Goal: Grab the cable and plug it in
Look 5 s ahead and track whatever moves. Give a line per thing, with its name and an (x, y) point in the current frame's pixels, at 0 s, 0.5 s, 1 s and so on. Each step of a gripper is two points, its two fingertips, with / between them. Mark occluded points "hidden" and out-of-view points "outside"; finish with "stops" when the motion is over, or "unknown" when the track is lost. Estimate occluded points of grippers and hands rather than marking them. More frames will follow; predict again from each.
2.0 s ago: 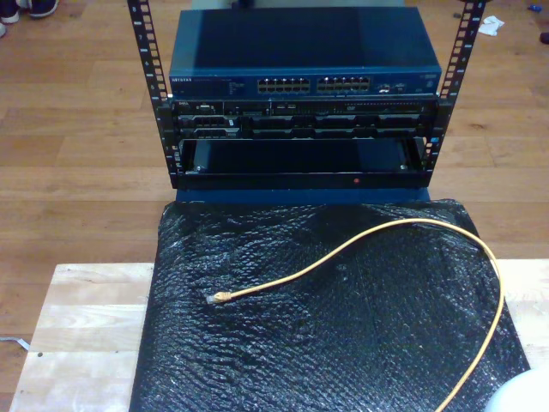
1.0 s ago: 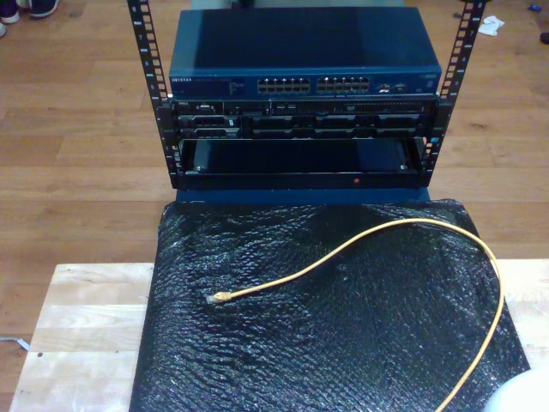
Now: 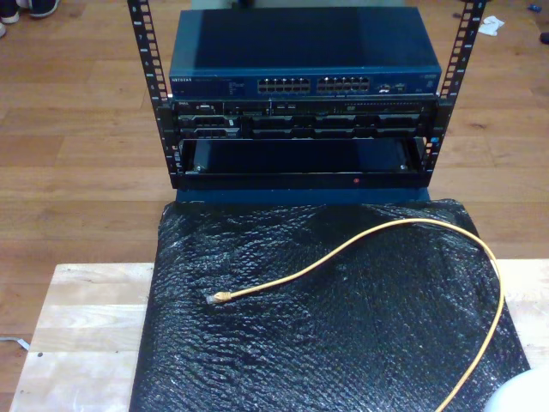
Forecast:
left gripper: outside outside outside outside outside outside outside outside (15, 367)/(0, 410) (44, 344)/(21, 410) (58, 339)/(37, 410)

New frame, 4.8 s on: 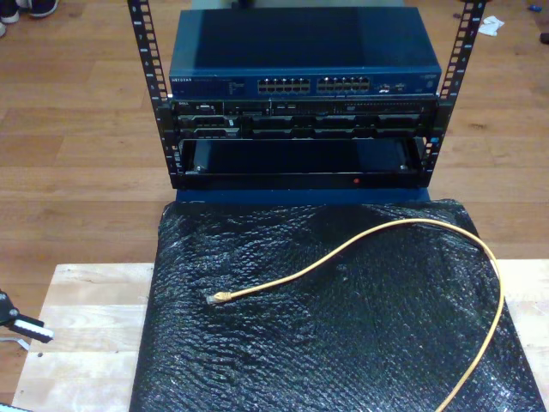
left gripper: (52, 336)/(31, 410) (66, 345)/(45, 410) (70, 348)/(49, 410) stops
right gripper: outside outside (529, 124)/(536, 184) (464, 144)/(472, 202) (398, 163)/(408, 220) (332, 183)/(344, 239) (293, 223)/(304, 273) (253, 263)/(265, 307) (233, 285)/(244, 326) (227, 284)/(237, 320) (231, 291)/(236, 308)

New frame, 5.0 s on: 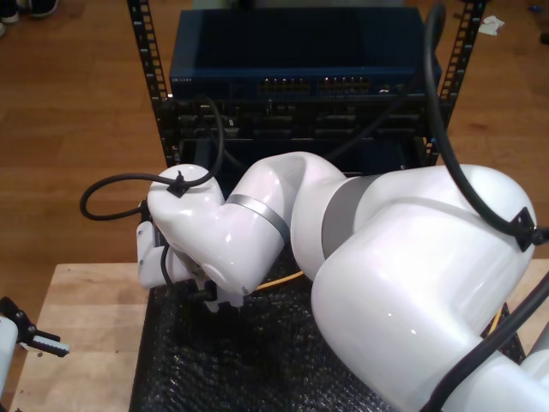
yellow ethernet cable: (420, 221) (420, 221) (429, 218) (453, 221) (476, 240) (488, 255) (489, 259) (487, 259) (485, 259) (483, 258) (481, 257)
left gripper: (68, 350)/(47, 410) (68, 350)/(47, 410) (69, 350)/(49, 410) (83, 336)/(65, 403) (124, 297)/(112, 366) (184, 248)/(177, 313) (236, 223)/(231, 286) (272, 213)/(268, 272) (289, 206)/(287, 260) (306, 203)/(304, 252) (315, 212)/(312, 256)
right gripper: (231, 291)/(236, 308) (230, 292)/(234, 304) (237, 275)/(241, 287) (270, 248)/(273, 262) (316, 246)/(317, 261) (340, 239)/(342, 257) (345, 230)/(347, 249) (343, 229)/(345, 248) (340, 231)/(342, 251) (336, 235)/(338, 255) (332, 242)/(334, 262)

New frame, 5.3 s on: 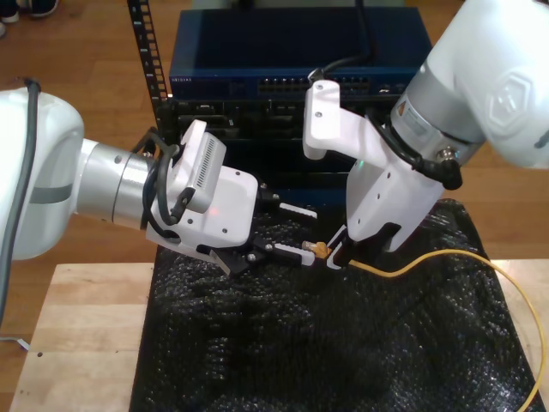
yellow ethernet cable: (479, 257) (480, 257) (480, 258) (481, 259) (479, 264) (452, 266) (428, 270) (409, 273) (401, 275) (396, 280) (392, 285)
left gripper: (317, 216)/(313, 258) (319, 227)/(317, 257) (319, 238)/(317, 253) (320, 239)/(317, 255) (313, 233)/(311, 247) (284, 204)/(281, 216) (259, 186)/(256, 194) (240, 174)/(237, 180) (232, 173)/(229, 177) stops
right gripper: (329, 246)/(331, 265) (329, 244)/(331, 264) (329, 244)/(331, 264) (329, 203)/(335, 268) (338, 165)/(344, 233) (322, 145)/(332, 223) (288, 129)/(306, 219) (261, 119)/(282, 216) (244, 121)/(265, 214) (237, 138)/(255, 211) (231, 152)/(245, 208)

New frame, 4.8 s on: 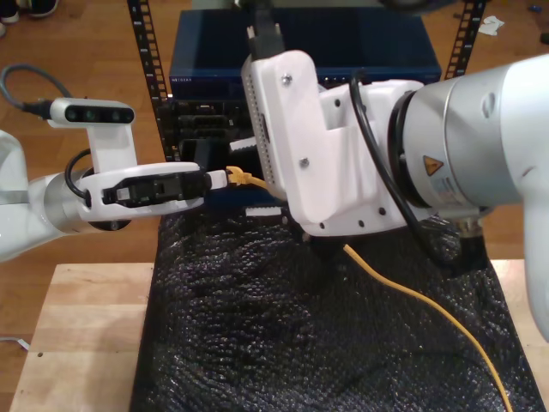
yellow ethernet cable: (393, 285) (391, 285) (398, 270) (399, 261) (403, 253) (432, 234) (464, 227) (471, 254) (476, 272) (479, 277) (480, 280)
left gripper: (228, 175)/(226, 179) (231, 176)/(227, 180) (230, 177)/(227, 181) (235, 174)/(206, 180) (249, 169)/(200, 177) (259, 164)/(218, 176) (236, 176)/(214, 197) (182, 212)/(168, 247) (149, 233)/(140, 276) outside outside
right gripper: (231, 147)/(247, 212) (232, 160)/(242, 201) (232, 167)/(239, 194) (233, 168)/(238, 189) (246, 147)/(250, 169) (298, 125)/(299, 146) (357, 142)/(357, 161) (376, 198)/(377, 214) (391, 236)/(393, 250) (399, 248)/(402, 260) (402, 255)/(406, 267)

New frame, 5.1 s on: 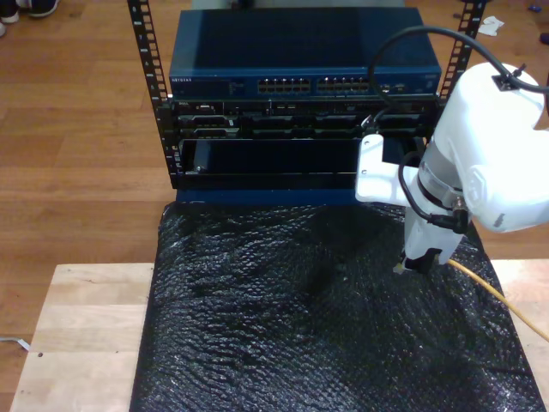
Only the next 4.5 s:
yellow ethernet cable: (480, 281) (481, 286) (478, 288) (470, 279) (468, 271) (469, 263) (468, 251) (479, 249) stops
right gripper: (402, 256)/(406, 268) (403, 262)/(406, 274) (399, 261)/(403, 274) (385, 241)/(389, 253) (366, 204)/(369, 217) (352, 173)/(356, 186) (344, 147)/(347, 159) (359, 138)/(362, 150) (360, 128)/(363, 140) (354, 132)/(359, 144)

